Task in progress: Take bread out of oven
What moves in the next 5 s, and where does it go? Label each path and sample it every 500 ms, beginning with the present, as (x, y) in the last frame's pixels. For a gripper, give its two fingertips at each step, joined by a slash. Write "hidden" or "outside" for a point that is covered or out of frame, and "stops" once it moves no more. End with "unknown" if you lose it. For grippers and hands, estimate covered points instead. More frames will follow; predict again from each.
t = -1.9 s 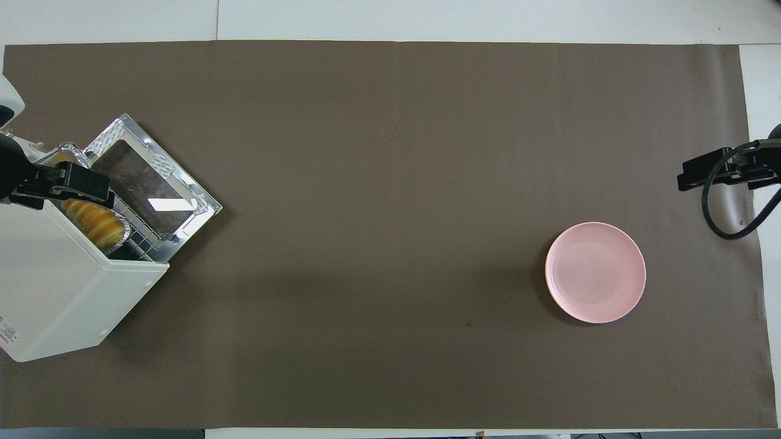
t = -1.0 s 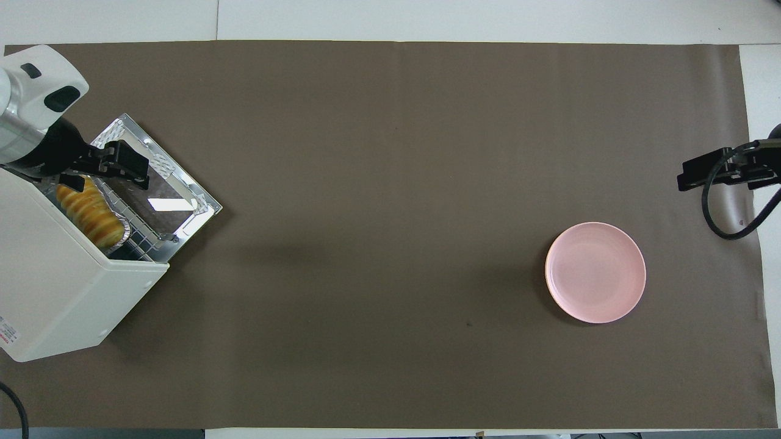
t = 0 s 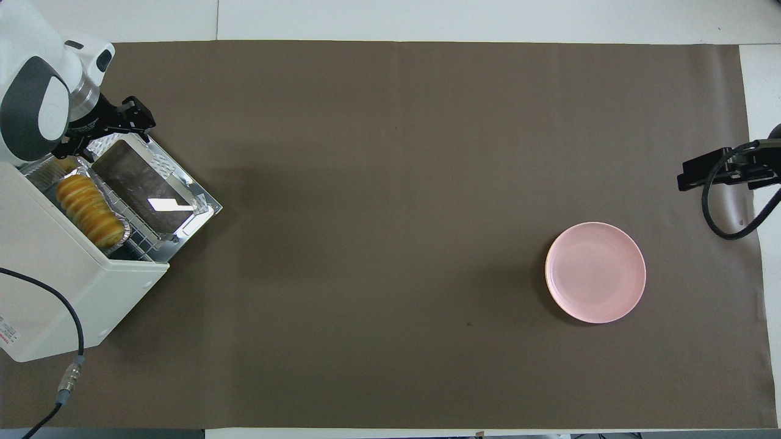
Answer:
foil tray: (72, 204) (72, 204) (72, 204) (72, 204) (72, 204) (72, 204) (81, 201) (98, 198) (147, 187) (255, 194) (332, 190)
golden ridged bread: (90, 210) (90, 210) (90, 210) (90, 210) (90, 210) (90, 210) (99, 205) (117, 196) (167, 180) (272, 186) hidden
robot's left gripper: (141, 136)/(89, 155) (140, 156)/(91, 176) (140, 163)/(91, 184) (142, 170)/(95, 192) (142, 174)/(96, 197) (139, 175)/(95, 198) (122, 185)/(112, 191) (124, 181)/(124, 182) (183, 161)/(182, 162) (295, 167)/(294, 167) (363, 172)/(362, 172)

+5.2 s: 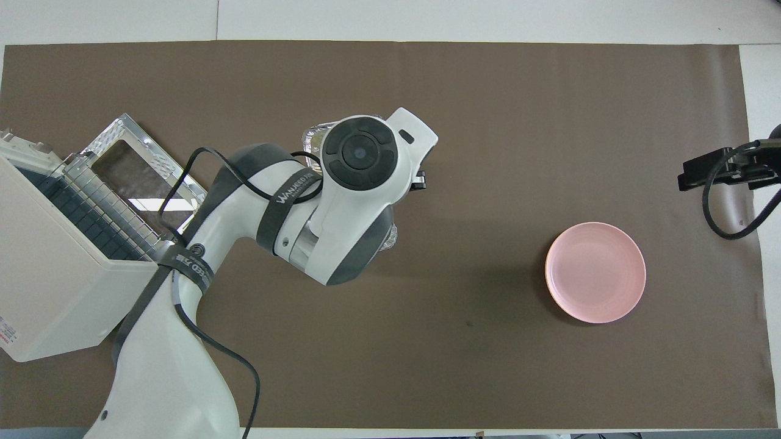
foil tray: (350, 187) (378, 216) (392, 230) (402, 244) (404, 244) stops
golden ridged bread: hidden (392, 224) (404, 238) (413, 250) (414, 249) stops
robot's left gripper: (388, 185)/(387, 185) (414, 221)/(413, 221) (423, 233)/(423, 233) (435, 244)/(431, 244) (453, 225)/(411, 230) (384, 160)/(333, 167) (236, 140)/(179, 139) (141, 166)/(80, 167) (109, 181)/(47, 180) (115, 189)/(55, 187) (98, 189)/(36, 188)
robot's right gripper: (751, 181)/(684, 182) (752, 181)/(686, 182) (757, 181)/(690, 182) (760, 181)/(693, 181) (746, 185)/(680, 186) (665, 195)/(605, 202) (551, 214)/(500, 218) (494, 221)/(448, 224) (465, 241)/(420, 243) (467, 246)/(427, 244) (452, 248)/(439, 246)

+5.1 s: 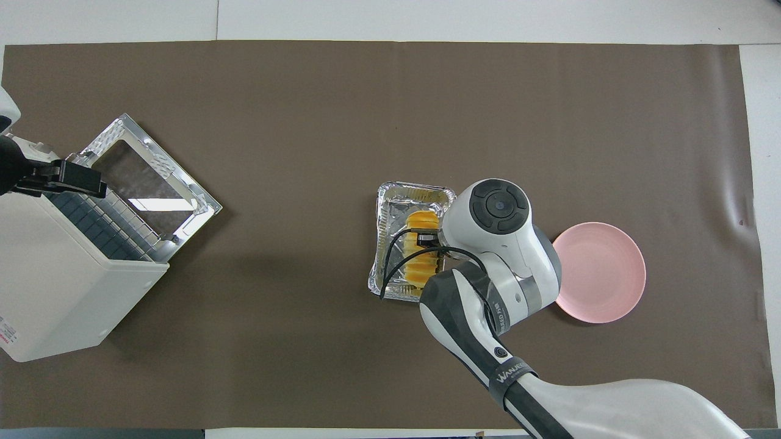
foil tray: (411, 241) (423, 229) (510, 161) (575, 167) (596, 171) (597, 171) (593, 172) (596, 171) (596, 171) (594, 171) (588, 171)
golden ridged bread: (421, 249) (432, 236) (514, 172) (580, 174) (600, 177) (601, 177) (594, 178) (597, 178) (597, 178) (596, 178) (589, 179)
robot's right gripper: (448, 248)/(442, 247) (453, 234)/(452, 234) (541, 170)/(541, 170) (611, 168)/(610, 168) (629, 172)/(628, 172) (627, 171)/(626, 171) (626, 171)/(620, 172) (633, 159)/(595, 163) (622, 165)/(581, 166) (611, 176)/(578, 177) (596, 177)/(592, 177)

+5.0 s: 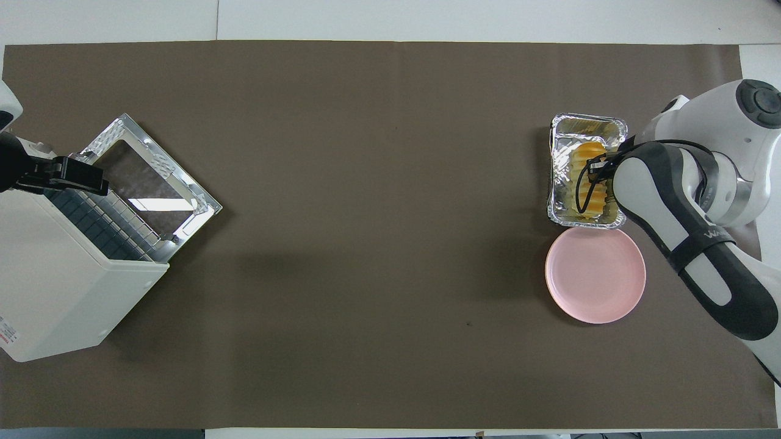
golden ridged bread: (589, 179) (589, 179) (589, 179) (589, 179) (589, 180) (593, 200) (602, 233) (611, 267) (607, 287) (601, 289) (596, 284)
robot's right gripper: (597, 177)/(591, 177) (604, 171)/(603, 171) (611, 164)/(591, 166) (614, 173)/(573, 176) (597, 182)/(580, 183) (592, 180)/(588, 181) (618, 186)/(614, 187) (626, 261)/(622, 262) (610, 298)/(606, 299) (604, 286)/(600, 286) (605, 285)/(593, 285)

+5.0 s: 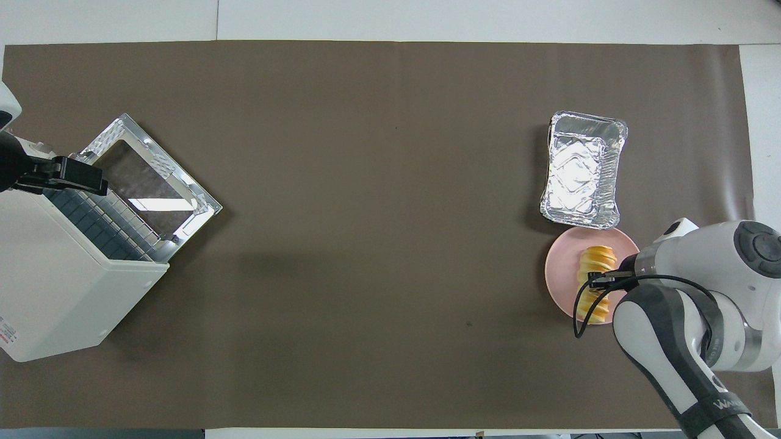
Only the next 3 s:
robot's right gripper: (605, 285)/(591, 285) (643, 241)/(595, 242) (709, 209)/(650, 210) (742, 198)/(676, 200) (755, 203)/(686, 206) (758, 212)/(689, 215) (759, 212)/(690, 216)

